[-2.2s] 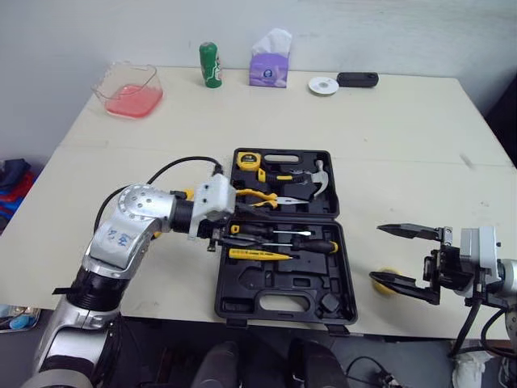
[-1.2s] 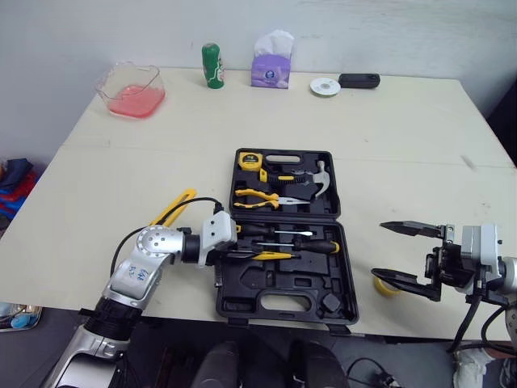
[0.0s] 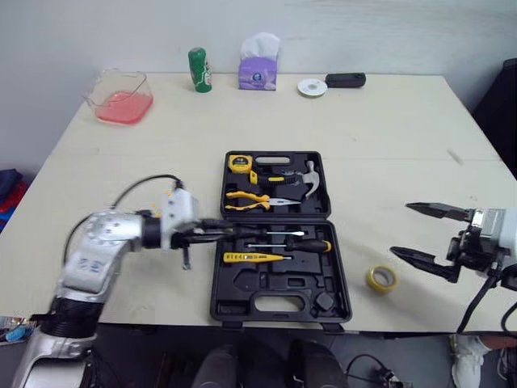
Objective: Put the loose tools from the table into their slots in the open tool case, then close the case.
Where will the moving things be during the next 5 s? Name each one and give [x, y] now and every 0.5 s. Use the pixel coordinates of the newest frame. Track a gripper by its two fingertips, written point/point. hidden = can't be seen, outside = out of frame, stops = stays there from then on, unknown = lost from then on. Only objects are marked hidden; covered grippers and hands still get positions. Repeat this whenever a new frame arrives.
yellow utility knife: [158, 221] [158, 221] [158, 221] [158, 221] [158, 221] [158, 221] [160, 221] [165, 217] [192, 208] [253, 253] [277, 276]
left gripper: [235, 224]/[233, 234] [55, 213]/[90, 234] [0, 255]/[5, 271] [21, 236]/[49, 252] [83, 217]/[117, 232] [134, 219]/[158, 232] [149, 219]/[164, 229] [165, 215]/[172, 224] [192, 201]/[199, 219] [248, 243]/[252, 265] [269, 263]/[274, 285]
right gripper: [406, 205]/[389, 249] [511, 198]/[474, 230] outside outside [451, 192]/[421, 227] [387, 192]/[372, 239] [376, 196]/[364, 244] [368, 200]/[358, 248] [374, 208]/[364, 256] [385, 224]/[376, 272] [394, 233]/[385, 281]

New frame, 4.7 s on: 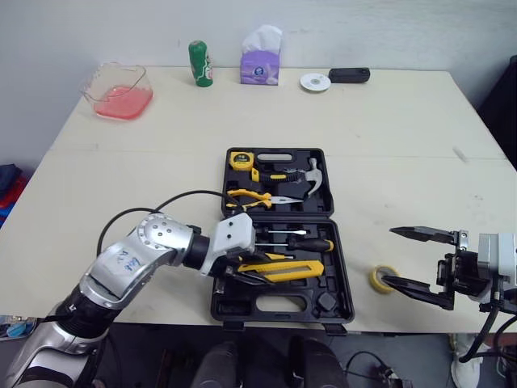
left gripper: [271, 259]/[274, 284] [270, 263]/[274, 286] [277, 259]/[274, 288] [286, 256]/[275, 288] [289, 266]/[281, 283] [293, 276]/[288, 280] [295, 276]/[290, 281] [290, 259]/[286, 266] [208, 220]/[217, 244] [103, 213]/[131, 240] [49, 226]/[88, 243]
right gripper: [389, 230]/[381, 278] [395, 234]/[386, 283] [395, 232]/[385, 281] [394, 227]/[383, 274] [393, 228]/[382, 275] [393, 231]/[382, 277] [395, 236]/[384, 281] [411, 233]/[395, 275] [479, 222]/[454, 257] [515, 223]/[499, 252] [515, 224]/[502, 251]

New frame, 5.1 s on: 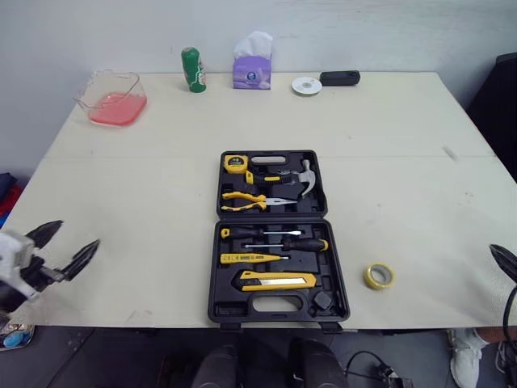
yellow tape roll: [379, 276] [382, 279] [384, 280] [384, 280] [384, 281] [375, 284] [353, 290] [330, 295] stops
left gripper: [63, 221]/[100, 240] [174, 210]/[192, 248] [236, 215]/[242, 266] [253, 227]/[253, 282] [257, 231]/[256, 285] [257, 233]/[256, 287] [256, 237]/[255, 293] [255, 241]/[255, 299] stops
right gripper: [515, 218]/[490, 246] [462, 226]/[442, 260] [411, 253]/[405, 296] [387, 272]/[389, 317] [382, 276]/[384, 306] [371, 281]/[373, 297] [350, 286]/[352, 301] [328, 292]/[331, 305] stops

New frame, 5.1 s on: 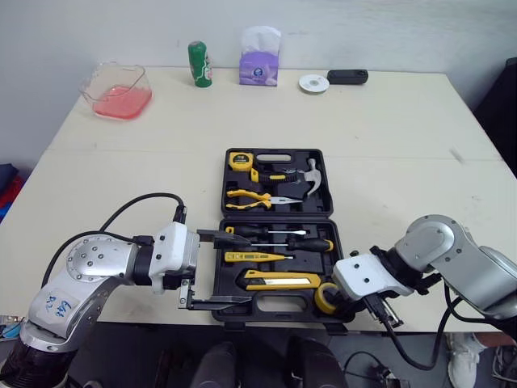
left gripper: [252, 242]/[252, 299] [251, 241]/[251, 299] [249, 240]/[249, 297] [244, 239]/[245, 295] [240, 244]/[241, 298] [230, 240]/[233, 287] [185, 210]/[196, 232] [197, 216]/[201, 221] [216, 219]/[216, 223] [223, 216]/[224, 221] [200, 205]/[212, 217]
right gripper: [328, 295]/[332, 309] [326, 296]/[337, 316] [324, 297]/[338, 318] [321, 301]/[323, 307] [314, 307]/[315, 313] [318, 295]/[319, 300] [340, 243]/[341, 247] [335, 226]/[335, 230] [326, 221]/[326, 226] [325, 216]/[325, 221] [345, 195]/[337, 209]

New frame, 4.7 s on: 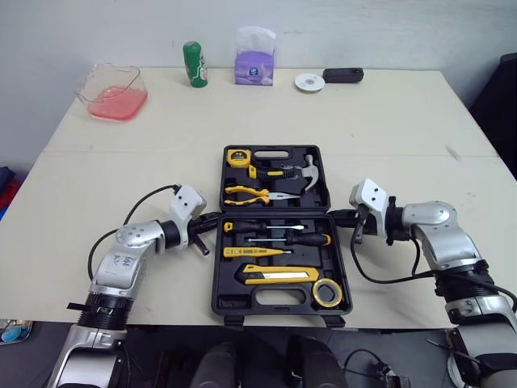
yellow utility knife: [276, 274] [276, 274] [276, 274] [276, 274] [276, 273] [275, 272] [273, 272] [272, 272] [268, 263] [263, 250] [258, 236]
yellow tape roll: [326, 293] [326, 291] [326, 291] [326, 291] [326, 291] [325, 291] [324, 291] [322, 291] [317, 283] [309, 270] [301, 256]
black plastic tool case: [279, 232] [278, 231] [278, 231] [278, 231] [278, 230] [277, 229] [276, 229] [275, 229] [272, 225] [268, 219] [263, 213]
left gripper: [225, 214]/[226, 219] [183, 198]/[203, 216] [207, 191]/[212, 198] [224, 188]/[223, 192] [229, 186]/[228, 190] [231, 186]/[230, 190] [231, 188]/[230, 192] [232, 190]/[230, 194] [226, 188]/[226, 192] [216, 183]/[218, 186] [207, 178]/[210, 181]
right gripper: [326, 214]/[326, 219] [359, 183]/[345, 202] [335, 186]/[332, 194] [320, 186]/[320, 190] [315, 184]/[316, 188] [315, 183]/[316, 187] [315, 182]/[315, 186] [314, 181]/[315, 185] [317, 182]/[317, 186] [322, 183]/[320, 187] [327, 183]/[323, 188]

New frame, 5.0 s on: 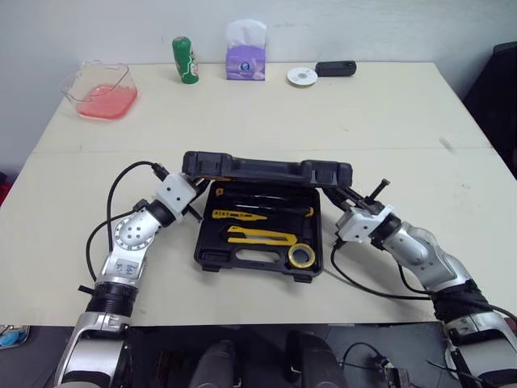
black plastic tool case: [263, 213] [266, 220] [268, 226] [268, 226] [276, 226] [282, 228] [285, 228] [285, 229] [288, 225] [292, 221] [296, 221]
left gripper: [207, 178]/[210, 181] [189, 192]/[193, 196] [170, 205]/[175, 212] [201, 217]/[203, 220] [215, 243]/[216, 247] [191, 222]/[191, 225] [194, 202]/[195, 207] [216, 195]/[216, 199] [221, 210]/[222, 215] [232, 215]/[233, 220] [283, 170]/[284, 174]
right gripper: [327, 183]/[323, 188] [340, 208]/[338, 212] [354, 232]/[352, 236] [330, 231]/[330, 235] [330, 211]/[330, 216] [357, 209]/[357, 212] [356, 239]/[355, 242] [331, 270]/[330, 273] [330, 254]/[328, 257] [337, 232]/[336, 236] [356, 236]/[354, 239]

